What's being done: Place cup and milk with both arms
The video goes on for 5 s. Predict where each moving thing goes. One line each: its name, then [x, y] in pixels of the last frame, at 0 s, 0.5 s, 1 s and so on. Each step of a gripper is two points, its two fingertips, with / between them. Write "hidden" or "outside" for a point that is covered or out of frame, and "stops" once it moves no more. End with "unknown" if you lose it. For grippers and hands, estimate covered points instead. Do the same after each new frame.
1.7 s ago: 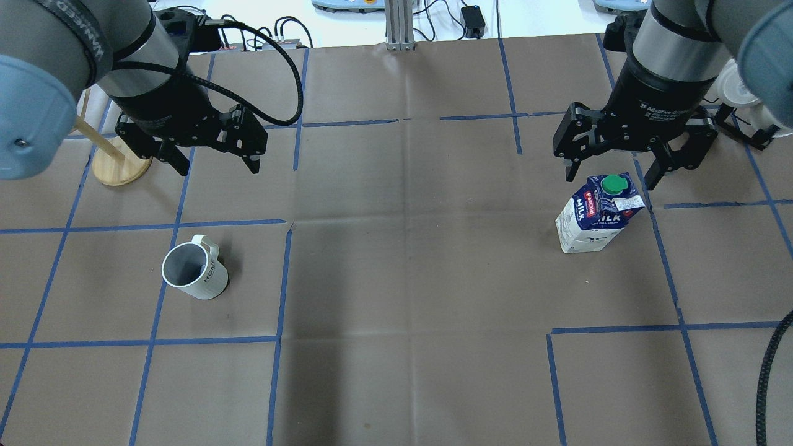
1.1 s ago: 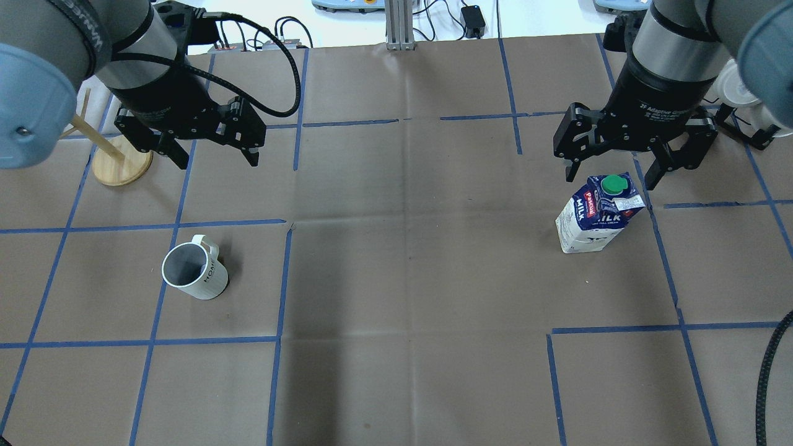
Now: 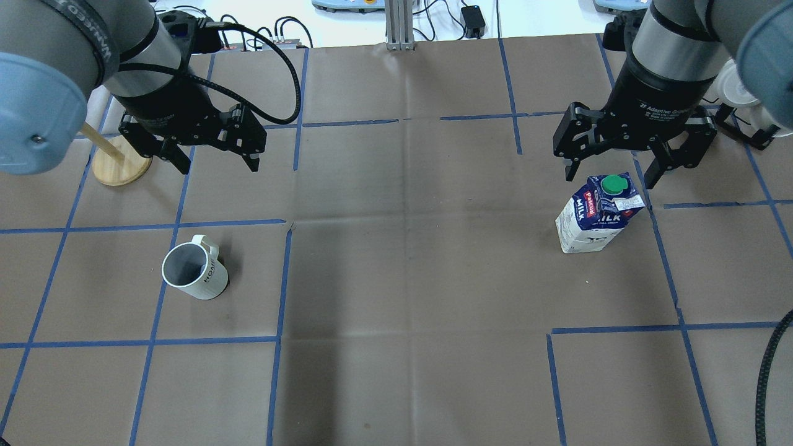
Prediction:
white mug: [196, 269] [196, 269] [196, 269] [196, 269] [196, 269] [196, 269] [200, 270] [209, 245] [253, 209] [305, 173] [345, 162]
robot's left gripper: [190, 170]/[252, 169] [173, 202]/[228, 205] [143, 230]/[192, 233] [149, 240]/[196, 243] [149, 258]/[195, 259] [155, 274]/[198, 274] [175, 277]/[186, 277] [183, 246]/[185, 246] [234, 203]/[236, 203] [310, 163]/[312, 163] [347, 151]/[349, 151]

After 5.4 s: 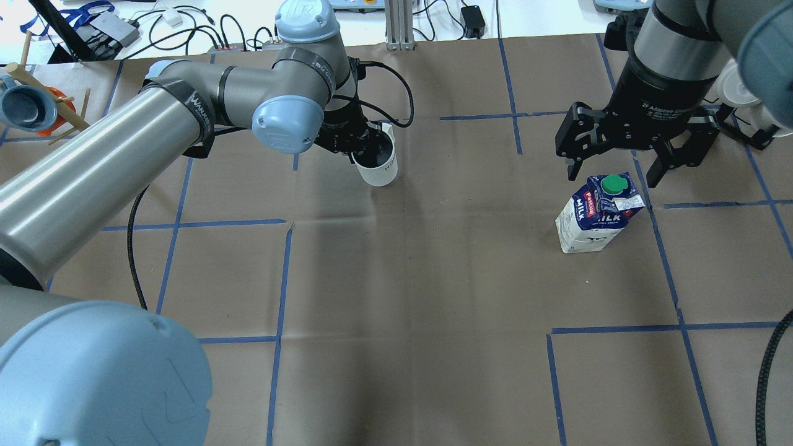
robot's left gripper: [355, 160]/[357, 160] [360, 161]/[362, 161] [357, 166]/[359, 165] [346, 169]/[368, 167] [332, 165]/[375, 161] [322, 156]/[368, 153] [276, 167]/[334, 162] [225, 191]/[295, 190] [194, 228]/[268, 232] [183, 237]/[256, 234] [187, 248]/[258, 244]
robot's right gripper: [574, 175]/[646, 182] [574, 175]/[646, 182] [574, 175]/[646, 182] [574, 175]/[646, 182] [574, 175]/[646, 182] [574, 175]/[647, 181] [595, 168]/[666, 172] [648, 165]/[717, 167] [618, 170]/[680, 173] [591, 188]/[645, 186] [584, 196]/[635, 191]

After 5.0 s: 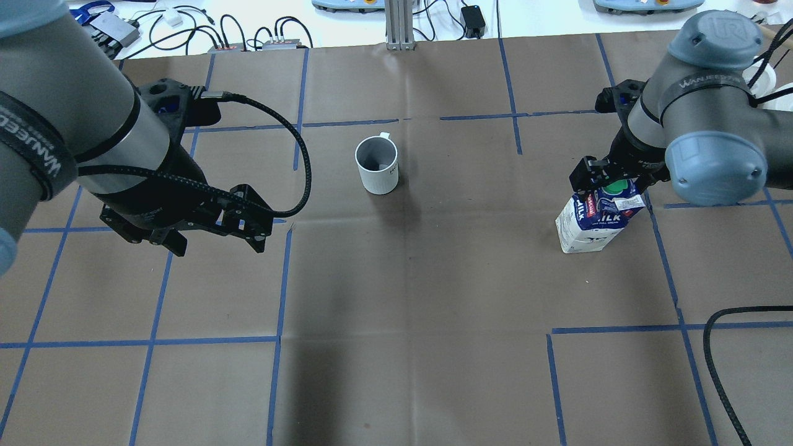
blue and white milk carton: [597, 216] [597, 215] [595, 210] [595, 186] [558, 137] [486, 111] [440, 118] [425, 132] stops
robot's left gripper: [187, 248]/[258, 244] [190, 247]/[260, 243] [186, 243]/[256, 238] [176, 244]/[244, 236] [177, 253]/[245, 244] [177, 257]/[244, 248] stops
robot's right gripper: [584, 196]/[635, 191] [586, 196]/[635, 192] [590, 197]/[621, 194] [595, 171]/[618, 169] [561, 107]/[584, 103] [470, 87]/[492, 84] [431, 97]/[452, 96] [413, 113]/[434, 112] [413, 114]/[439, 112] [411, 100]/[459, 97] [477, 93]/[533, 86]

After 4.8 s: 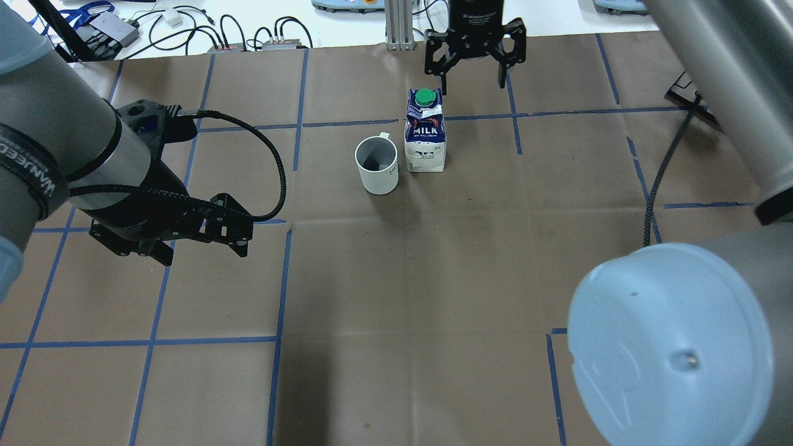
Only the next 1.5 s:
robot's right gripper: [448, 92]/[500, 86] [538, 115]/[600, 108] [557, 174]/[623, 171] [556, 169]/[623, 167]

